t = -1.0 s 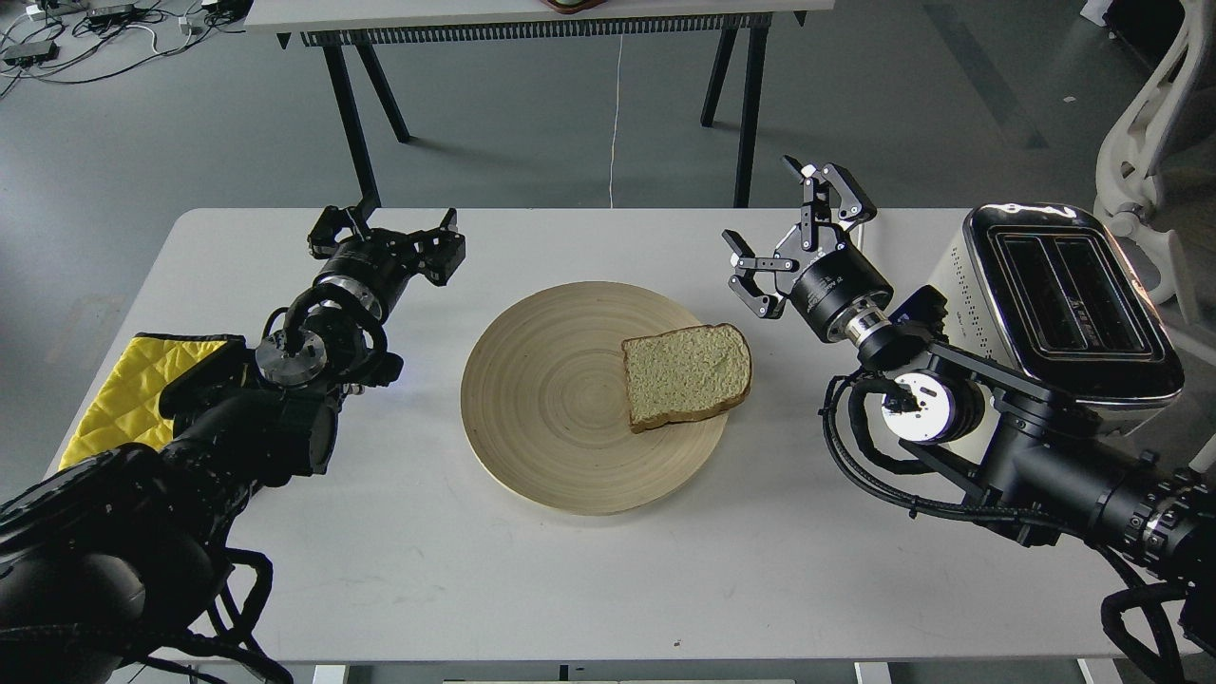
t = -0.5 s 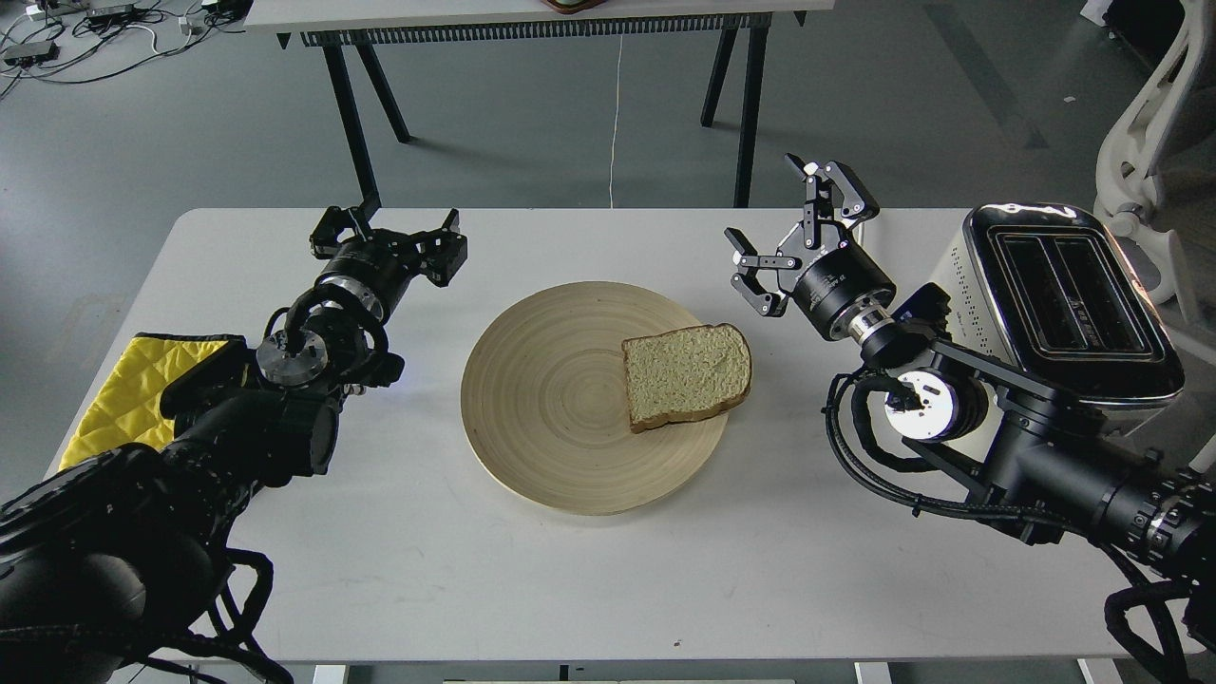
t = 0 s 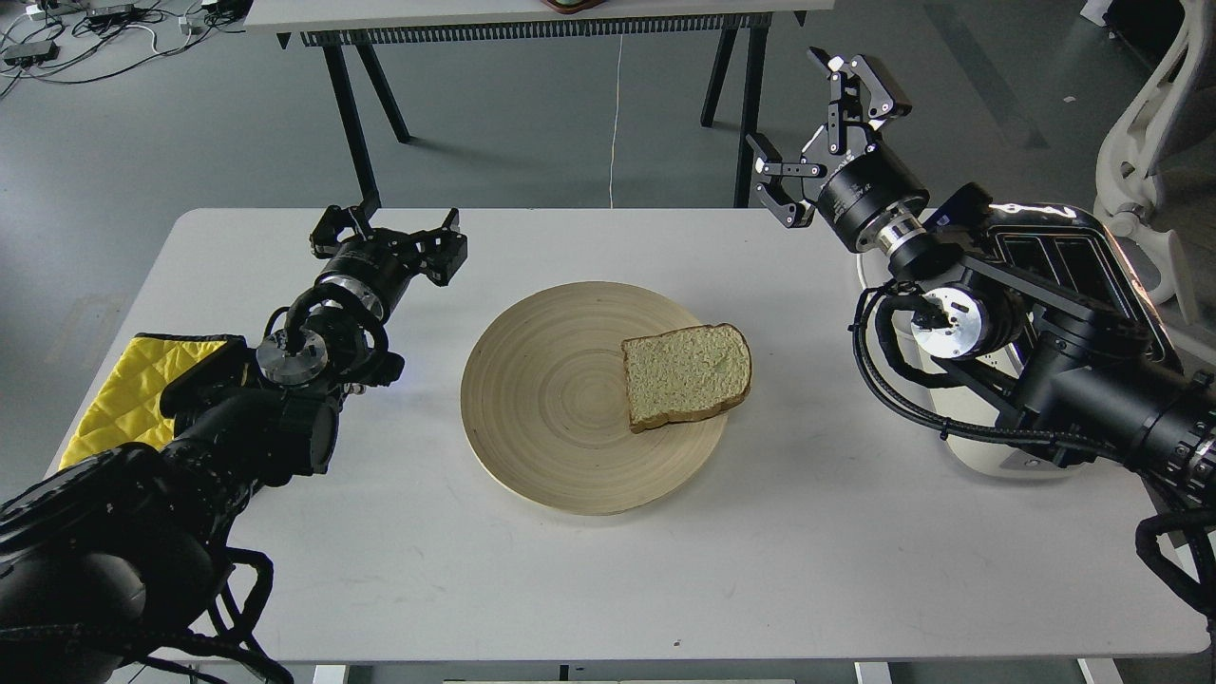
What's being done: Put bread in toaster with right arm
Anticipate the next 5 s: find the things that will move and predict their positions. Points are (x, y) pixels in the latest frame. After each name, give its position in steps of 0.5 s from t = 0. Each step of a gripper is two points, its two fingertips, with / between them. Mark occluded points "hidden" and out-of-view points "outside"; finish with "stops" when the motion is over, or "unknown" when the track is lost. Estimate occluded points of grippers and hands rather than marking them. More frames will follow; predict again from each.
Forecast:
slice of bread: (686, 374) (686, 374) (686, 374) (686, 374) (686, 374) (685, 374) (677, 374) (669, 376) (661, 371) (713, 266) (832, 103)
robot's right gripper: (808, 50)/(755, 130) outside/(794, 75) (786, 131)/(827, 175) (753, 237)/(788, 285) (743, 324)/(785, 365) (717, 340)/(751, 374) (719, 349)/(744, 375) (722, 363)/(731, 373) (719, 361)/(720, 363) (708, 279)/(709, 280) (907, 76)/(908, 76)

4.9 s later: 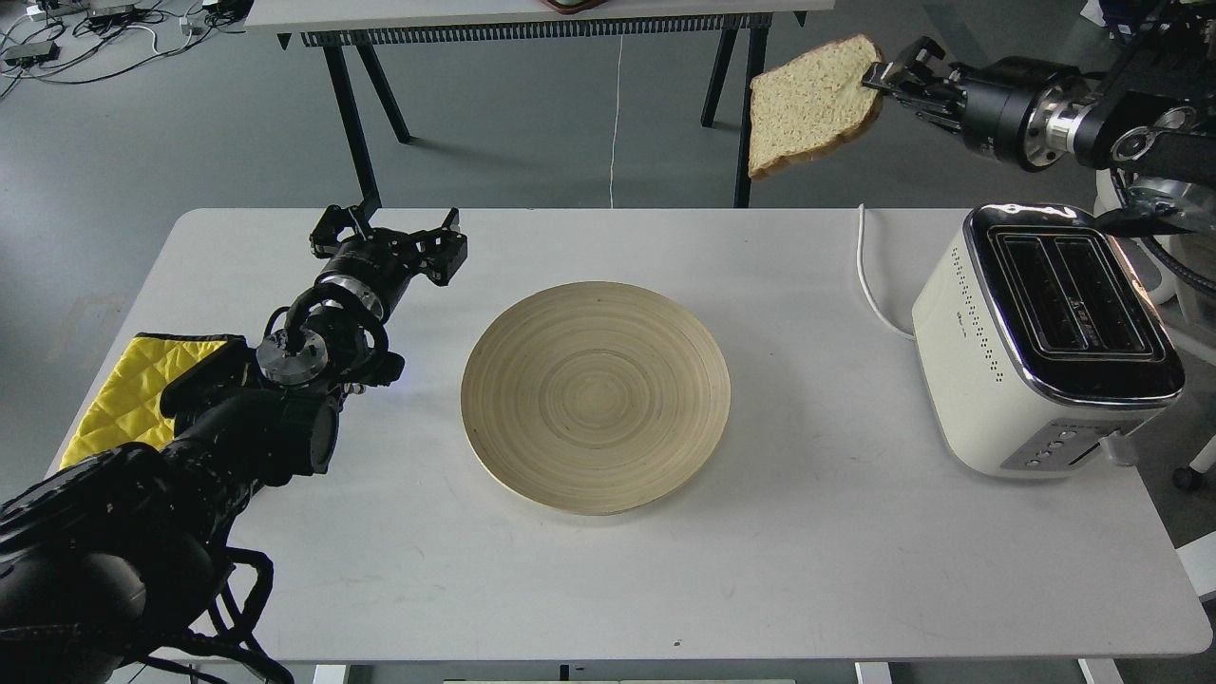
slice of bread: (813, 106) (993, 76) (1068, 157) (1080, 209) (1095, 221) (1106, 242) (1124, 253) (1121, 259) (1091, 269) (1054, 283) (1041, 288)
robot's right gripper: (878, 89)/(879, 90) (1089, 22)/(1090, 23) (1158, 135)/(1158, 135) (1152, 175)/(1153, 176) (1176, 185)/(1177, 185) (1188, 209)/(1189, 209) (1204, 218)/(1204, 219) (1211, 220)/(1212, 220) (1143, 241)/(1160, 247) (1092, 226)/(1177, 257) (972, 23)/(993, 102)

